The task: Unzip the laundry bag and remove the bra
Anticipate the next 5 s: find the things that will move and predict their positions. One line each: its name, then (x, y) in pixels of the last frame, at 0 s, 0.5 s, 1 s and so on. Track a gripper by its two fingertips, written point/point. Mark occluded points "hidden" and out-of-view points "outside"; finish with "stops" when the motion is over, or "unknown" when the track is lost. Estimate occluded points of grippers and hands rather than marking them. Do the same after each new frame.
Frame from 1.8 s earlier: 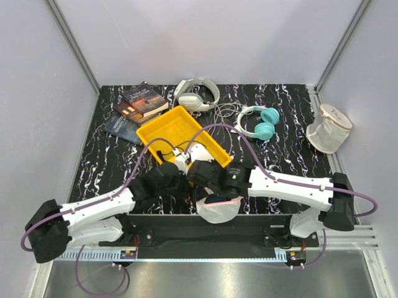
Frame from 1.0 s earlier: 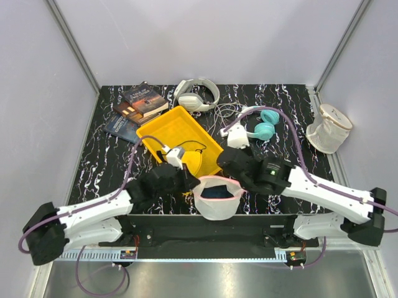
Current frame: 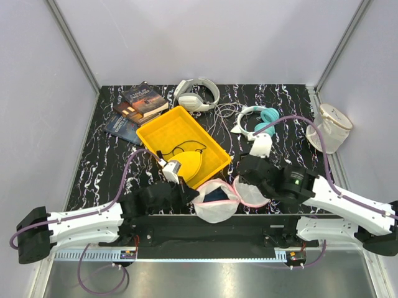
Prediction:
white mesh laundry bag with pink trim: (229, 199) (225, 200) (224, 201) (222, 199) (223, 199) (222, 199) (221, 199) (220, 200) (226, 199) (230, 198) (230, 196)
navy blue bra: (215, 197) (214, 199) (211, 202) (212, 201) (212, 201) (211, 199) (213, 193) (218, 183) (212, 187) (210, 183) (223, 158)
robot's left gripper: (198, 192)/(198, 192) (195, 194)/(195, 194) (191, 192)/(191, 192) (191, 194)/(191, 194) (192, 197)/(192, 197) (192, 198)/(192, 198) (192, 199)/(192, 199) (192, 199)/(192, 199) (197, 196)/(197, 196) (202, 189)/(202, 189) (198, 193)/(198, 193)
robot's right gripper: (239, 168)/(250, 166) (207, 195)/(215, 193) (203, 217)/(211, 213) (200, 204)/(213, 199) (201, 203)/(217, 198) (211, 201)/(212, 201) (210, 189)/(210, 189) (225, 174)/(225, 174) (223, 175)/(223, 175) (209, 178)/(209, 178) (226, 154)/(226, 154)

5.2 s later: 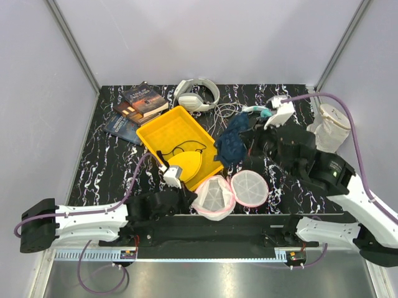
white mesh laundry bag with pink trim: (229, 195) (227, 195) (225, 196) (225, 196) (225, 196) (225, 196) (225, 197) (224, 197) (223, 193) (225, 187) (221, 193)
navy blue bra: (231, 142) (219, 128) (192, 130) (181, 138) stops
robot's left gripper: (196, 194)/(196, 194) (192, 194)/(192, 194) (189, 195)/(189, 195) (188, 195)/(188, 195) (188, 196)/(188, 196) (189, 194)/(189, 194) (189, 193)/(189, 193) (189, 192)/(189, 192) (188, 192)/(188, 192) (190, 194)/(190, 194) (198, 192)/(198, 192)
robot's right gripper: (240, 132)/(240, 132) (216, 119)/(216, 119) (191, 118)/(191, 118) (175, 127)/(193, 119) (210, 147)/(229, 143) (247, 179)/(265, 183) (255, 186)/(269, 191) (259, 191)/(267, 194) (262, 190)/(262, 190) (264, 169)/(264, 169) (247, 172)/(247, 172)

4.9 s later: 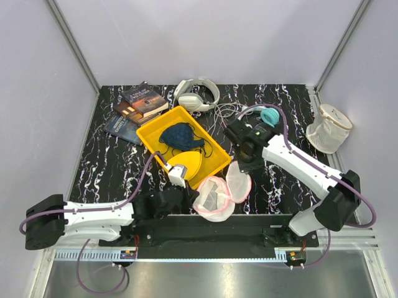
white mesh laundry bag with pink trim: (221, 192) (216, 198) (219, 198) (228, 196) (229, 197) (228, 194) (226, 185) (219, 195) (219, 199) stops
robot's right gripper: (247, 172)/(247, 172) (222, 182)/(229, 179) (226, 161)/(244, 160) (249, 171)/(264, 175) (256, 185)/(268, 190) (263, 189)/(263, 189) (260, 160)/(260, 160) (232, 172)/(232, 172) (211, 184)/(217, 182) (209, 178)/(226, 176) (212, 188)/(227, 187)

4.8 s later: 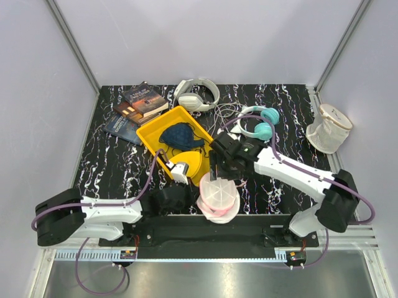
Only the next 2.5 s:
robot's left gripper: (202, 188)/(202, 189) (183, 184)/(201, 185) (151, 166)/(171, 161) (136, 154)/(156, 147) (114, 152)/(135, 143) (114, 153)/(135, 146)
robot's right gripper: (212, 179)/(228, 178) (212, 191)/(227, 191) (212, 192)/(228, 192) (214, 192)/(232, 191) (254, 147)/(274, 154) (270, 142)/(290, 149)

